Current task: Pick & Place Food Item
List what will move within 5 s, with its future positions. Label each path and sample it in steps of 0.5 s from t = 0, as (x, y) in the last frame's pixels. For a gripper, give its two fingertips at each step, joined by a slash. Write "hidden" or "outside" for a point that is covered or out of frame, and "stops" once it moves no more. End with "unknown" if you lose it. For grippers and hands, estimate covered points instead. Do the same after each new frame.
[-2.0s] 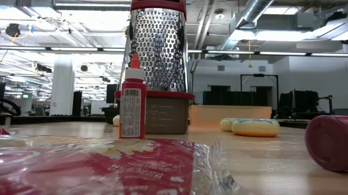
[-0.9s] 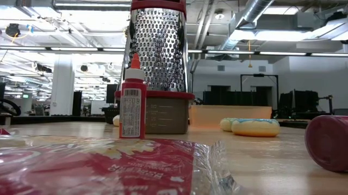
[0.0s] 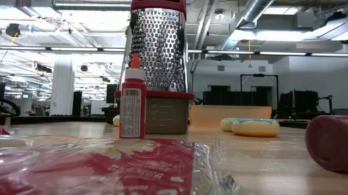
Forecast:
small red bottle with orange nozzle: (133, 100) (133, 100) (133, 100) (133, 100) (123, 82) (113, 64) (105, 50) hidden hidden hidden hidden
robot's left gripper: outside (132, 21)/(142, 1) (127, 56)/(145, 41) (125, 74)/(144, 63) (128, 80)/(144, 72) (128, 66)/(131, 64) (91, 0)/outside outside outside outside outside

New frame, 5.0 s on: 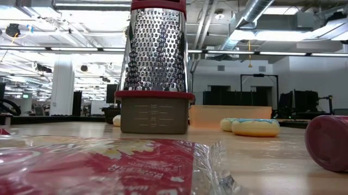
large dark red bottle: (335, 144) (335, 144) (335, 144) (333, 143) (323, 92) (311, 25) hidden hidden hidden hidden hidden

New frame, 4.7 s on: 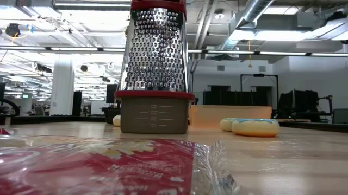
robot's right gripper: outside outside outside outside outside outside outside outside outside outside (336, 11)/outside

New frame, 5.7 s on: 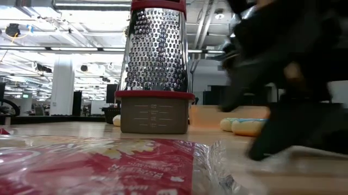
red plastic food packet: (106, 165) (94, 164) (91, 165) (88, 164) (89, 164) (90, 164) (78, 164) (70, 163) (170, 109) (269, 35) (235, 56)
robot's right gripper: (245, 108)/(268, 149) (193, 115)/(214, 151) (208, 137)/(227, 167) (201, 140)/(201, 140) (255, 62)/(255, 62) (213, 89)/(228, 123) (157, 122)/(180, 157) (164, 144)/(165, 145) (258, 5)/(258, 5) (257, 5)/(257, 5) (228, 31)/(228, 31)

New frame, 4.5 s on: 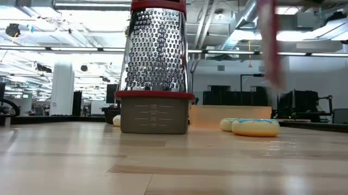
red plastic food packet: (269, 35) (235, 56) (200, 91) (210, 101) (216, 111) (216, 121) stops
robot's right gripper: (257, 5)/(257, 5) (228, 31)/(228, 31) (205, 64)/(205, 64) (212, 77)/(212, 77) (232, 83)/(235, 83) (238, 55)/(244, 58) (265, 75)/(276, 79) (256, 109)/(270, 111) (241, 107)/(255, 111) (242, 114)/(257, 121) (242, 118)/(257, 125)

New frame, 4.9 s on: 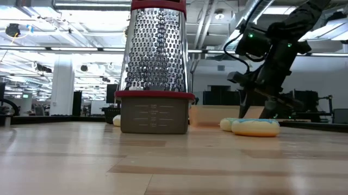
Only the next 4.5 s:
donut with green icing: (236, 125) (236, 125) (236, 125) (235, 125) (233, 125) (222, 92) (210, 48) (201, 12) hidden hidden
robot's right gripper: (242, 118)/(257, 125) (241, 118)/(256, 125) (243, 119)/(254, 124) (244, 119)/(253, 123) (242, 118)/(248, 121) (230, 101)/(235, 104) (220, 47)/(222, 50) outside outside outside

